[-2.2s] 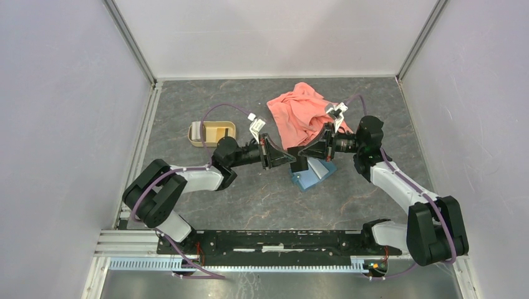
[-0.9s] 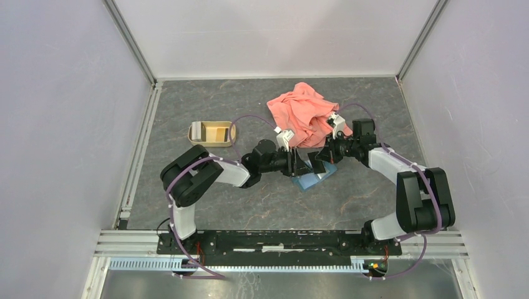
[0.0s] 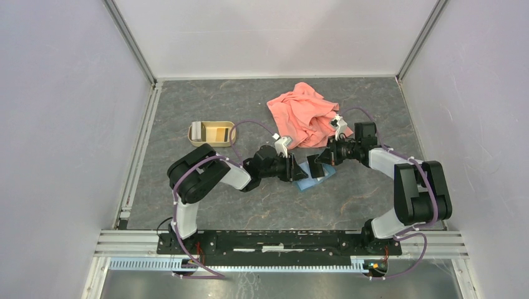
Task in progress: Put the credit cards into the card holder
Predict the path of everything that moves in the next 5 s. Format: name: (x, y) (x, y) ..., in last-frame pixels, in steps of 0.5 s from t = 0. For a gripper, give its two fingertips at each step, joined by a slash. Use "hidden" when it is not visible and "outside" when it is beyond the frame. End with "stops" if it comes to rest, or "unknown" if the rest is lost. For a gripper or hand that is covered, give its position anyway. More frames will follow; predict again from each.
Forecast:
black credit card: (316, 166) (317, 168) (315, 170) (314, 173) (316, 174) (317, 176) (318, 178) (319, 180) (317, 182) (315, 184) (313, 185)
blue card holder: (315, 173) (314, 174) (314, 176) (313, 179) (314, 180) (314, 181) (315, 182) stops
robot's left gripper: (304, 175)/(307, 176) (299, 171)/(304, 173) (288, 179)/(295, 179) (290, 179)/(295, 178) stops
robot's right gripper: (315, 160)/(315, 160) (317, 162)/(317, 162) (316, 163)/(316, 163) (313, 166)/(313, 166) (318, 168)/(318, 168) (320, 171)/(320, 171) (320, 172)/(320, 172) (321, 174)/(321, 174) (319, 175)/(319, 175) (318, 178)/(318, 178) (315, 180)/(315, 180)

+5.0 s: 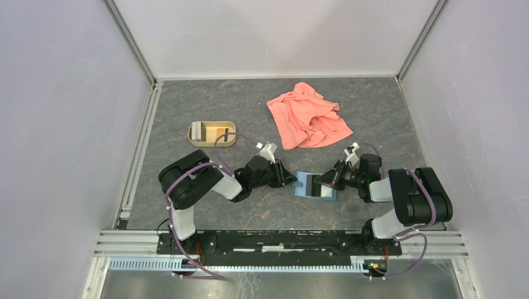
black credit card: (313, 185) (312, 185) (315, 182) (319, 179) (321, 176) (321, 174) (320, 174) stops
blue card holder: (315, 186) (315, 186) (318, 182) (322, 178) stops
robot's left gripper: (294, 179)/(297, 179) (293, 179)/(297, 179) (293, 180)/(296, 180) (291, 183)/(294, 182) (289, 182)/(293, 181) (289, 181)/(293, 181) (295, 179)/(298, 179) (302, 181)/(305, 181) (300, 181)/(303, 181) (293, 162)/(303, 165) (293, 163)/(308, 168)
robot's right gripper: (315, 180)/(315, 180) (308, 177)/(312, 179) (311, 174)/(319, 173) (310, 175)/(322, 168) (315, 177)/(327, 164) (321, 172)/(330, 161) (331, 168)/(331, 168) (326, 171)/(326, 171) (324, 169)/(324, 168) (325, 171)/(325, 171) (324, 176)/(324, 176)

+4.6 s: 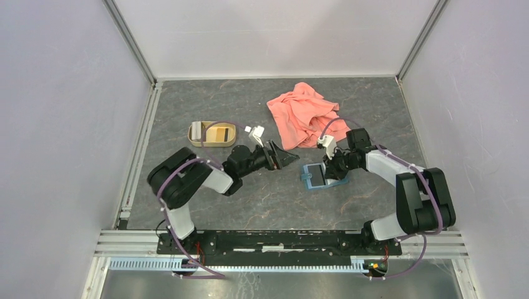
black credit card: (316, 175) (317, 173) (317, 173) (319, 173) (328, 174) (333, 173) stops
robot's left gripper: (290, 157)/(299, 157) (291, 156)/(306, 161) (303, 166)/(311, 168) (313, 169)/(317, 169) (326, 164)/(330, 164) (335, 171)/(339, 171) (297, 136)/(307, 142) (206, 113)/(227, 111) (188, 127)/(209, 126) (186, 130)/(203, 130) (187, 131)/(201, 131)
robot's right gripper: (325, 176)/(325, 175) (324, 176)/(324, 176) (324, 176)/(324, 176) (324, 176)/(324, 176) (343, 157)/(345, 155) (345, 155)/(346, 154) (335, 162)/(336, 160) (327, 145)/(332, 136) (327, 157)/(330, 148) stops

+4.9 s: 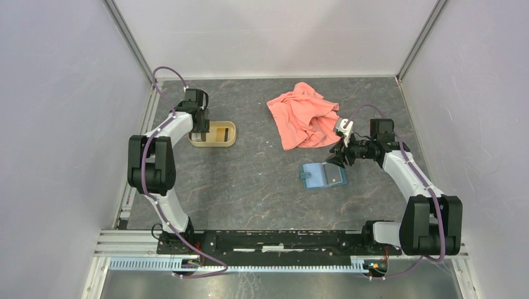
black credit card: hidden hidden hidden hidden hidden hidden hidden (200, 133) (205, 128) (238, 134) (291, 164)
robot's left gripper: (187, 131)/(201, 131) (186, 132)/(202, 132) (188, 132)/(200, 132) (188, 132)/(200, 132) (188, 130)/(199, 130) (190, 130)/(197, 130) (193, 129)/(197, 129) (198, 129)/(198, 129) (202, 127)/(202, 127) (234, 115)/(234, 115) (292, 165)/(292, 165)

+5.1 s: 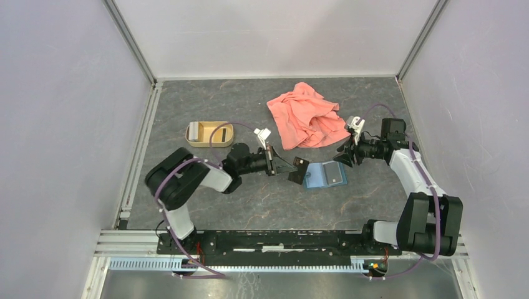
black credit card: (298, 170) (307, 173) (315, 176) (318, 174) (320, 173) (323, 173) (327, 174) stops
robot's left gripper: (296, 168)/(296, 168) (315, 169)/(315, 169) (315, 174)/(315, 174) (316, 172)/(316, 172) (318, 171)/(318, 171) (323, 174)/(323, 174) (326, 174)/(326, 174) (329, 175)/(330, 174) (328, 176)/(332, 173) (326, 177)/(331, 174) (325, 176)/(327, 175)
robot's right gripper: (333, 157)/(337, 149) (336, 160)/(338, 157) (339, 166)/(340, 165) (339, 168)/(340, 167) (338, 168)/(339, 167) (336, 168)/(337, 167) (333, 169)/(334, 168) stops

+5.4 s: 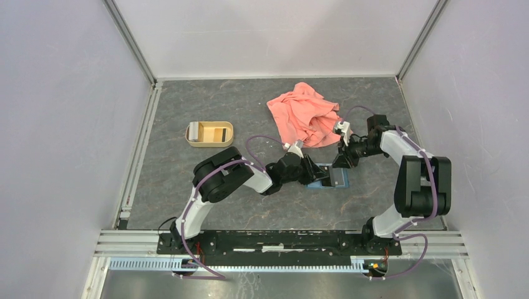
robot's right gripper: (332, 165)/(333, 163) (326, 164)/(327, 163) (330, 157)/(333, 153) (335, 189)/(339, 167) (331, 188)/(333, 166) (331, 184)/(334, 163) (331, 183)/(335, 163) (331, 187)/(334, 165) (325, 185)/(330, 164) (321, 180)/(330, 162) (324, 178)/(334, 164)

